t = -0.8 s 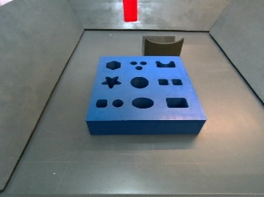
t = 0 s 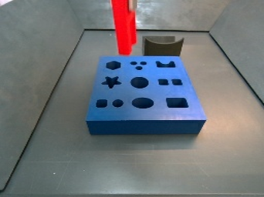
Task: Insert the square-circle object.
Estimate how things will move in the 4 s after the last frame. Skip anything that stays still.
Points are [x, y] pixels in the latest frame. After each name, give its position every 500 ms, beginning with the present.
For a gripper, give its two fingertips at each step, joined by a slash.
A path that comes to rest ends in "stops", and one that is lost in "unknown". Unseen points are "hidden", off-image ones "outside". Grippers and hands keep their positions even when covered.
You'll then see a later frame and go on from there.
red square-circle peg: [124, 22] [119, 37] [114, 52] [110, 66] [107, 75] [104, 80] [107, 83] [100, 90] [103, 101]
blue shape-sorting board: [144, 94] [144, 94] [144, 94] [144, 94] [144, 94] [144, 94] [144, 94] [138, 95] [141, 95]
robot gripper: [133, 11]/[120, 8] [125, 31]/[115, 26] [118, 50]/[110, 44] [111, 66]/[109, 59] [104, 75]/[107, 68] [100, 82]/[104, 74] [105, 84]/[107, 77] [97, 91]/[101, 83] [101, 103]/[104, 95]

